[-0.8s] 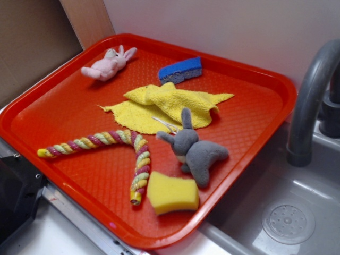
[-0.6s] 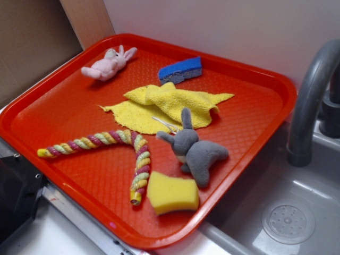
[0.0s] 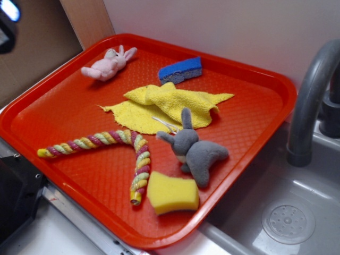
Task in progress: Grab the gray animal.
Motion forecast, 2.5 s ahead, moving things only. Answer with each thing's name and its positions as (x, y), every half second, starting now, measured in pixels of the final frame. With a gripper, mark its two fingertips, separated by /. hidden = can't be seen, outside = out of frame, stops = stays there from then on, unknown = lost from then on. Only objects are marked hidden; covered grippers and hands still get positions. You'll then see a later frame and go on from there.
gray plush rabbit: (195, 151) (195, 151) (196, 150) (198, 149) (203, 146) (173, 115)
robot's right gripper: (12, 12)/(14, 31) (133, 41)/(117, 72) (193, 101)/(171, 135) (209, 127)/(190, 160) (213, 138)/(197, 165) (182, 120)/(173, 144)

